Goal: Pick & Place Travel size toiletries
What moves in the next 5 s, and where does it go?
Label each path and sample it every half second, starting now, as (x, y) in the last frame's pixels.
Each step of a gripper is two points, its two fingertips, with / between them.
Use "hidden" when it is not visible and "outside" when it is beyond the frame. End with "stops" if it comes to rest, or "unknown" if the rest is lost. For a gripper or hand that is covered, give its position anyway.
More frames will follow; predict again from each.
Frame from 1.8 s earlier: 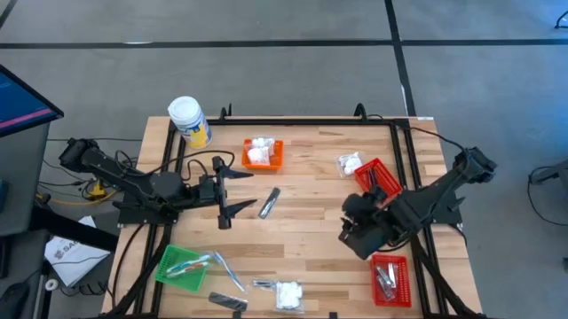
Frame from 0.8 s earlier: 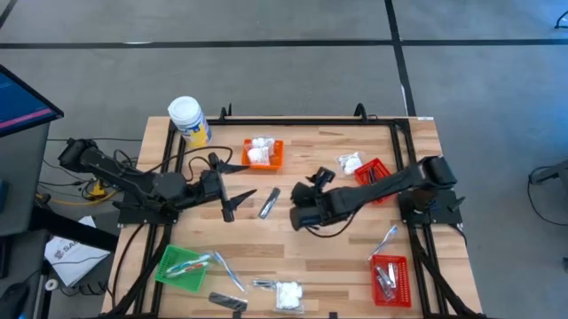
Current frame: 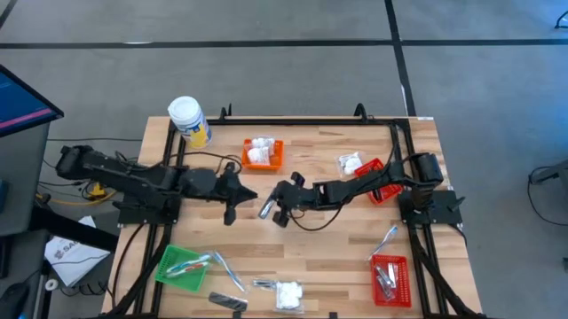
robot's left gripper: (258, 194)/(258, 195) (263, 194)/(263, 194) (264, 195)/(264, 196) (264, 194)/(264, 194) (263, 194)/(263, 194) (263, 194)/(263, 194) (263, 194)/(263, 194) (261, 190)/(262, 190) (264, 196)/(268, 202) (263, 196)/(269, 204) (265, 200)/(270, 208)

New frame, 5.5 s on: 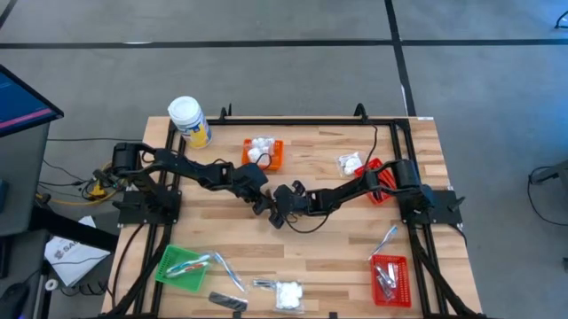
black comb in clear wrapper: (268, 206) (268, 206) (269, 206) (269, 211) (264, 215) stops
robot's left gripper: (267, 199)/(272, 207) (267, 200)/(272, 207) (266, 197)/(273, 204) (267, 197)/(274, 204) (264, 205)/(271, 213) (263, 206)/(269, 213) (260, 213)/(260, 214) (260, 215)/(260, 215) (259, 215)/(259, 215) (256, 216)/(256, 216) (254, 216)/(254, 216)
robot's right gripper: (277, 205)/(277, 205) (275, 207)/(275, 207) (274, 209)/(274, 209) (271, 215)/(271, 215) (270, 216)/(270, 216) (270, 215)/(270, 215) (270, 213)/(270, 213) (270, 214)/(270, 214) (276, 220)/(277, 212) (276, 216)/(276, 207) (272, 215)/(271, 206)

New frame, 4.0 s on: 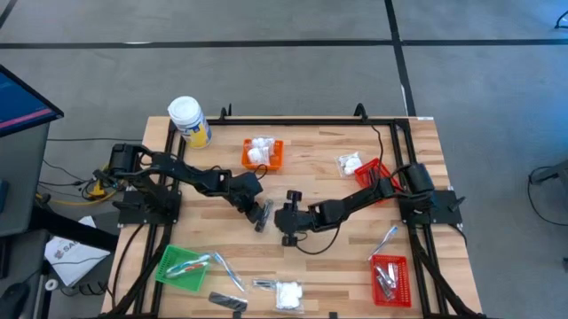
robot's left gripper: (259, 215)/(259, 215) (256, 216)/(256, 216) (254, 216)/(254, 216) (254, 216)/(254, 216) (256, 213)/(256, 213) (254, 205)/(254, 205) (261, 204)/(261, 204) (260, 214)/(261, 214) (261, 237)/(261, 240) (257, 238)/(257, 238) (253, 233)/(253, 233)
robot's right gripper: (276, 220)/(277, 212) (276, 216)/(276, 207) (272, 215)/(271, 206) (271, 219)/(270, 209) (272, 219)/(272, 215) (269, 221)/(269, 221) (271, 222)/(271, 222) (271, 217)/(271, 217) stops

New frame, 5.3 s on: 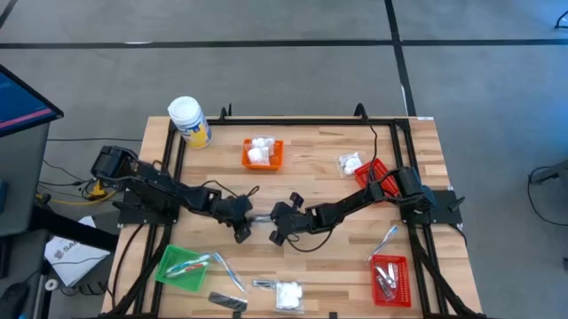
robot's right gripper: (271, 215)/(271, 215) (269, 218)/(269, 218) (275, 218)/(275, 216) (275, 224)/(280, 208) (275, 231)/(280, 208) stops

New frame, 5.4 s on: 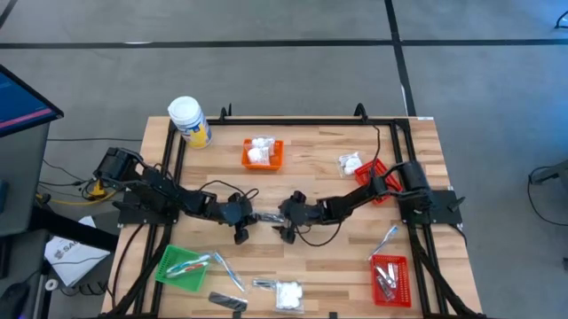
black comb in clear wrapper: (270, 218) (271, 220) (270, 222) (269, 223) (268, 224) (266, 225) (265, 227) stops
robot's left gripper: (252, 223)/(252, 223) (252, 222)/(252, 222) (253, 220)/(253, 220) (253, 220)/(253, 220) (253, 219)/(253, 219) (253, 219)/(253, 219) (253, 218)/(253, 218) (254, 218)/(254, 218) (255, 214)/(255, 214) (255, 209)/(255, 209) (250, 203)/(250, 203)
robot's right gripper: (273, 225)/(280, 207) (273, 231)/(277, 215) (272, 237)/(274, 221) (269, 237)/(271, 221) (269, 238)/(271, 222) (264, 245)/(265, 229) (265, 239)/(267, 230) (266, 237)/(267, 232) (266, 237)/(267, 234) stops

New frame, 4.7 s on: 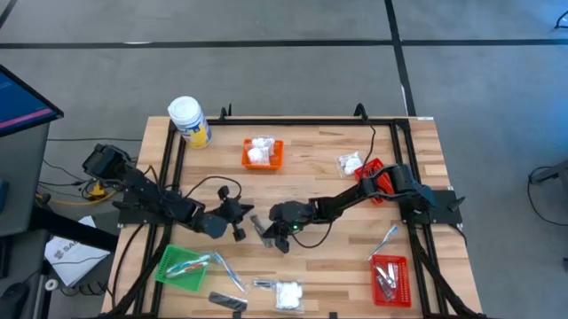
black comb in clear wrapper: (262, 230) (267, 230) (278, 225) (300, 214) (330, 202) (361, 188) (372, 184) stops
robot's right gripper: (265, 237)/(265, 236) (268, 237)/(268, 236) (280, 227)/(280, 227) (304, 219)/(304, 219) (333, 204)/(333, 204) (362, 192)/(362, 191) (378, 182)/(379, 182) (383, 183)/(383, 183) (381, 184)/(384, 182) (373, 177)/(377, 175) (352, 164)/(353, 164)

